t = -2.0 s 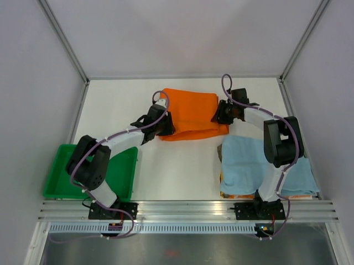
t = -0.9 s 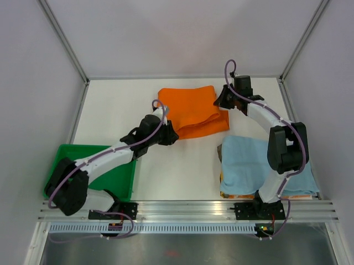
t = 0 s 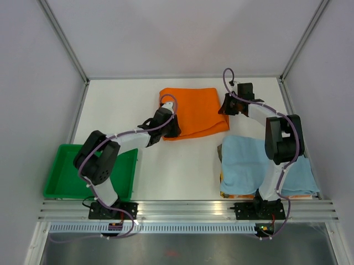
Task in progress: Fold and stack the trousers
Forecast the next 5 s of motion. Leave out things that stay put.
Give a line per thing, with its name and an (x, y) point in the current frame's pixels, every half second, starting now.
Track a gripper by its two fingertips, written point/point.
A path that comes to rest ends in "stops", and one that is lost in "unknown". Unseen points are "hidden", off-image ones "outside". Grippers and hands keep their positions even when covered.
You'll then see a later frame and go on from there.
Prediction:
orange folded trousers: (193, 113) (192, 113) (192, 113) (192, 113) (192, 113) (192, 113) (191, 113) (190, 114) (188, 117) stops
robot's left gripper: (177, 132)/(181, 132) (177, 141)/(181, 141) (163, 108)/(175, 107) (162, 131)/(166, 130) (159, 139)/(167, 137) (159, 137)/(166, 135) (161, 136)/(167, 135) (164, 136)/(164, 136) (162, 143)/(162, 143) (152, 143)/(164, 141) (145, 126)/(160, 120)
robot's right gripper: (219, 112)/(219, 112) (217, 103)/(226, 104) (214, 99)/(214, 99) (219, 122)/(219, 122) (204, 111)/(209, 111) (163, 118)/(171, 117) (159, 114)/(167, 115) (159, 114)/(166, 115) (156, 116)/(163, 117) (156, 116)/(165, 116) (190, 95)/(205, 96)

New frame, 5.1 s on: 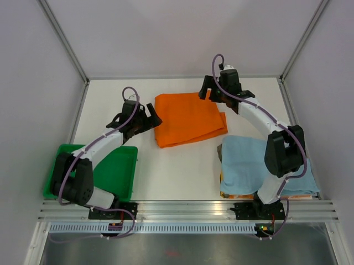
orange folded trousers: (188, 119) (188, 119) (188, 119) (186, 117) (186, 112) (196, 110) (228, 127) (257, 152) (266, 160) (269, 161) (260, 164)
robot's left gripper: (147, 127)/(161, 121) (152, 130)/(166, 124) (154, 126)/(167, 120) (160, 120)/(166, 117) (163, 114)/(163, 114) (165, 107)/(165, 107) (201, 125)/(201, 125) (227, 149)/(227, 149) (239, 150)/(239, 150) (235, 156)/(235, 156) (227, 159)/(227, 159)
robot's right gripper: (199, 95)/(215, 97) (216, 113)/(231, 116) (211, 120)/(224, 123) (213, 118)/(213, 118) (213, 110)/(213, 110) (223, 97)/(223, 97) (276, 131)/(276, 131) (298, 149)/(298, 149) (312, 151)/(312, 151) (311, 161)/(311, 161) (310, 173)/(324, 177)

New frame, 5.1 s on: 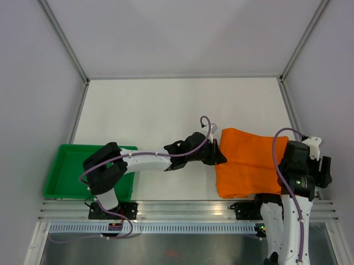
orange folded trousers: (259, 165) (259, 165) (259, 165) (260, 165) (261, 164) (262, 164) (262, 164) (262, 164) (263, 164) (264, 164) (267, 165)
robot's left gripper: (225, 159)/(226, 159) (206, 148)/(221, 152) (213, 154)/(213, 154) (217, 164)/(217, 164) (219, 163)/(219, 163) (223, 165)/(223, 165) (220, 164)/(220, 164) (206, 158)/(206, 158) (218, 176)/(218, 176) (224, 175)/(224, 175) (229, 176)/(229, 176)
robot's right gripper: (312, 173)/(329, 178) (314, 120)/(341, 127) (288, 139)/(288, 139) (284, 146)/(284, 146) (280, 155)/(280, 155) (287, 153)/(287, 153) (292, 136)/(292, 136) (275, 100)/(300, 102) (259, 109)/(280, 112) (263, 114)/(284, 119) (270, 112)/(291, 120)

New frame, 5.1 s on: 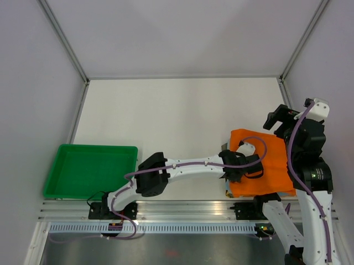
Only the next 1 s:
robot's left gripper: (231, 175)/(231, 175) (205, 161)/(219, 166) (146, 114)/(165, 113)
robot's right gripper: (269, 113)/(291, 120) (255, 111)/(275, 115) (251, 104)/(270, 106)

